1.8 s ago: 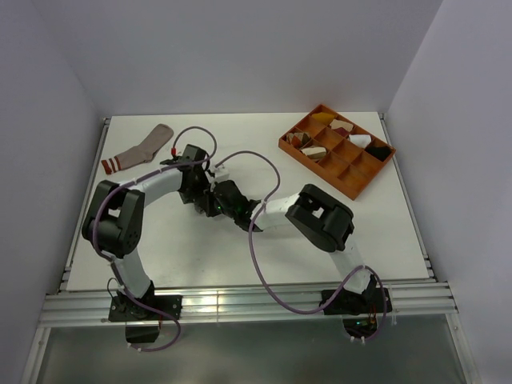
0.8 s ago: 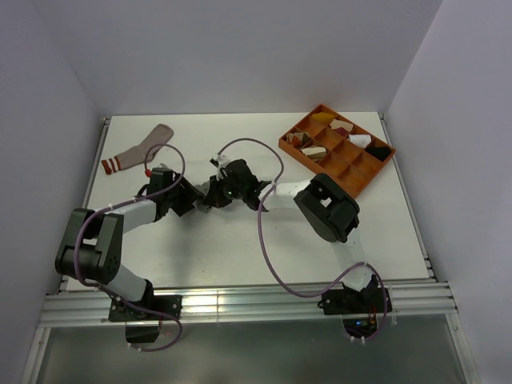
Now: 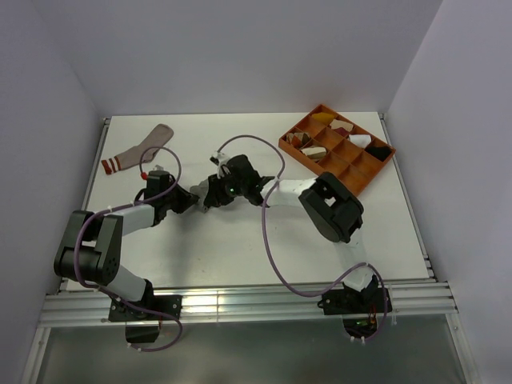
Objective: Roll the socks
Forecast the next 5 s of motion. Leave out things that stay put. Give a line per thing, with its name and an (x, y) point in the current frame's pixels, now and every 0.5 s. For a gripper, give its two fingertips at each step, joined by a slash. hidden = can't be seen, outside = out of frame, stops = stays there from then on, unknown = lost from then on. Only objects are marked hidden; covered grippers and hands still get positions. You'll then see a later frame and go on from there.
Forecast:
robot's left gripper: (197, 198)/(197, 198) (193, 198)/(193, 198) (193, 198)/(193, 198) (191, 199)/(191, 199) (198, 198)/(198, 198) (201, 197)/(201, 197) (201, 197)/(202, 197) (202, 197)/(202, 197) (203, 197)/(203, 197) (195, 203)/(211, 195) (196, 208)/(208, 197)
robot's right gripper: (205, 202)/(209, 200) (224, 169)/(234, 169) (212, 180)/(221, 181) (226, 195)/(226, 195) (229, 198)/(229, 198) (230, 191)/(238, 191) (207, 204)/(218, 201) (199, 206)/(211, 201) (206, 204)/(206, 204) (211, 204)/(211, 204) (213, 205)/(213, 205)

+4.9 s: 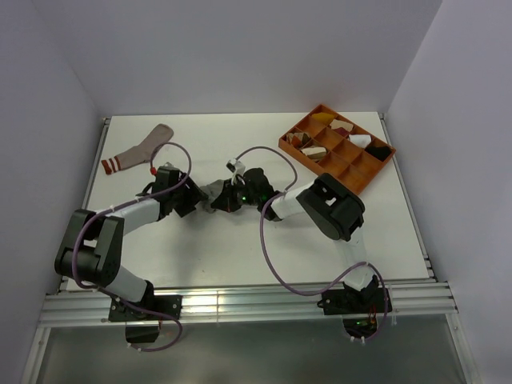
robot's left gripper: (196, 207)/(207, 196) (190, 203)/(202, 188) (195, 204)/(203, 192) (199, 200)/(201, 197) (193, 198)/(193, 198) (192, 198)/(192, 198) (194, 196)/(195, 195) (198, 192)/(199, 191) (199, 192)/(200, 192) (200, 192)/(200, 192) (199, 193)/(204, 191)
robot's right gripper: (213, 205)/(213, 205) (213, 205)/(213, 205) (212, 206)/(212, 206) (212, 206)/(212, 206) (221, 192)/(227, 191) (220, 183)/(229, 182) (212, 190)/(220, 190) (222, 192)/(232, 189) (203, 206)/(215, 195) (198, 209)/(207, 197) (203, 203)/(203, 203)

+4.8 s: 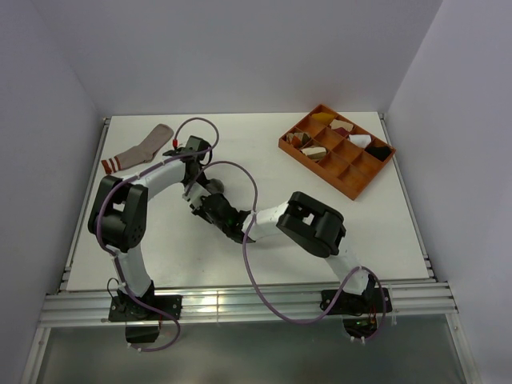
robot's left gripper: (201, 192)/(201, 192) (191, 201)/(206, 193) (187, 198)/(198, 187) (191, 194)/(201, 182) (203, 174)/(213, 169) (209, 182)/(217, 180) (217, 185)/(217, 185) (220, 185)/(220, 185) (227, 188)/(227, 188) (230, 191)/(230, 191) (222, 192)/(229, 190)
robot's right gripper: (202, 205)/(204, 201) (206, 204)/(206, 203) (209, 204)/(209, 203) (209, 205)/(210, 204) (211, 207)/(211, 206) stops

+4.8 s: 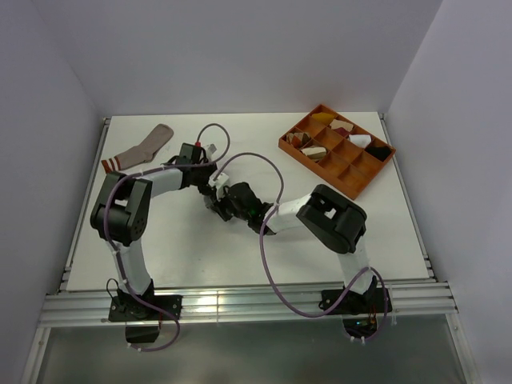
robot's left gripper: (226, 193)/(228, 193) (203, 181)/(223, 174) (185, 203)/(200, 190) (190, 207)/(201, 192) (196, 207)/(206, 194) (203, 202)/(207, 196) (206, 194)/(207, 194) (208, 192)/(208, 192) (208, 192)/(208, 192) (208, 191)/(208, 191) (197, 203)/(215, 193)
robot's right gripper: (213, 205)/(214, 205) (213, 205)/(213, 204) (212, 207)/(213, 206) (212, 205)/(212, 205) (214, 205)/(214, 205) (215, 204)/(216, 204) (219, 201)/(226, 200) (214, 201)/(225, 193) (208, 211)/(218, 200) (213, 202)/(213, 202) (214, 203)/(214, 203)

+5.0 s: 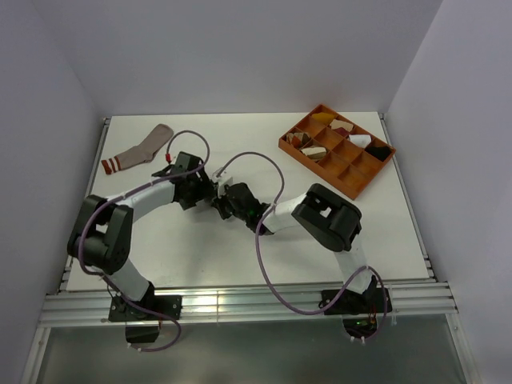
robot's left gripper: (196, 203)/(213, 193) (191, 200)/(205, 187) (192, 202)/(203, 188) (195, 198)/(204, 185) (193, 196)/(202, 183) (197, 192)/(200, 187) (197, 193)/(200, 188) (198, 199)/(210, 189) (197, 196)/(208, 191) (199, 201)/(211, 198) (202, 201)/(210, 200)

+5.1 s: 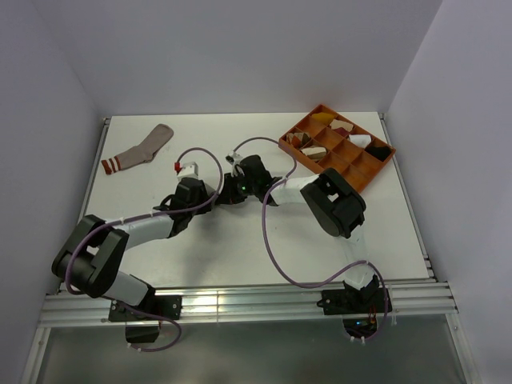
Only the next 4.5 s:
robot's left gripper: (203, 201)/(210, 200) (202, 198)/(207, 197) (203, 198)/(206, 197) (208, 199)/(208, 199) (212, 202)/(214, 202) (192, 201)/(207, 190) (184, 206)/(195, 192) (189, 202)/(199, 189) (195, 198)/(201, 191) (198, 197)/(203, 191)

